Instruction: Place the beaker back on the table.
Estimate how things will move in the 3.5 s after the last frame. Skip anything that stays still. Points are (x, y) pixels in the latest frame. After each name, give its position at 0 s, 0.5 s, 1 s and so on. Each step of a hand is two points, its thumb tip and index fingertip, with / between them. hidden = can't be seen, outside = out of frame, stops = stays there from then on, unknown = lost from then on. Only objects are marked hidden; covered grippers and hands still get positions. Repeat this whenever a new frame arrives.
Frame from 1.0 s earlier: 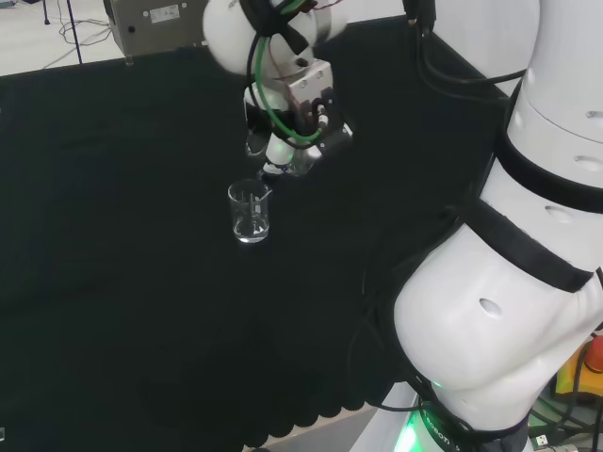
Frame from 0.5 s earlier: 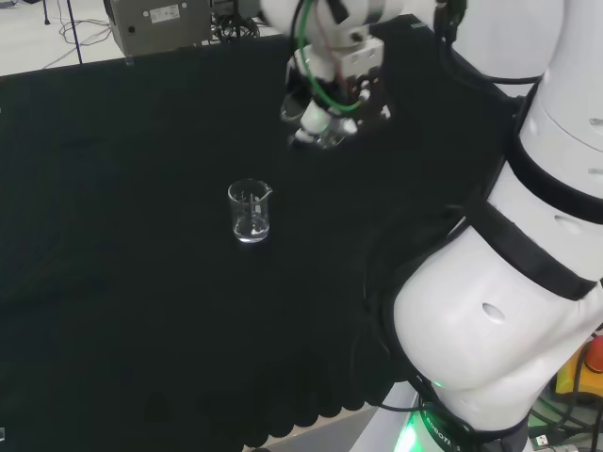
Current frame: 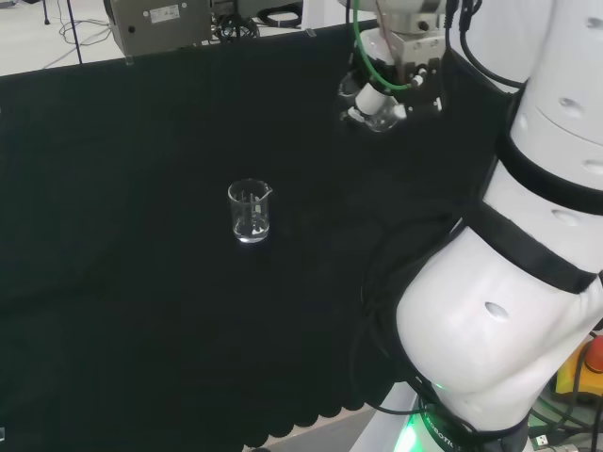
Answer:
clear glass beaker: (367, 103) (335, 138) (320, 145) (304, 152) (293, 158) stops
white and black robot hand: (345, 118)/(350, 89) (318, 153)/(318, 124) (302, 159)/(303, 132) (286, 165)/(287, 139) (274, 170)/(276, 146) (280, 170)/(282, 147) (271, 176)/(274, 151) (272, 165)/(268, 137)

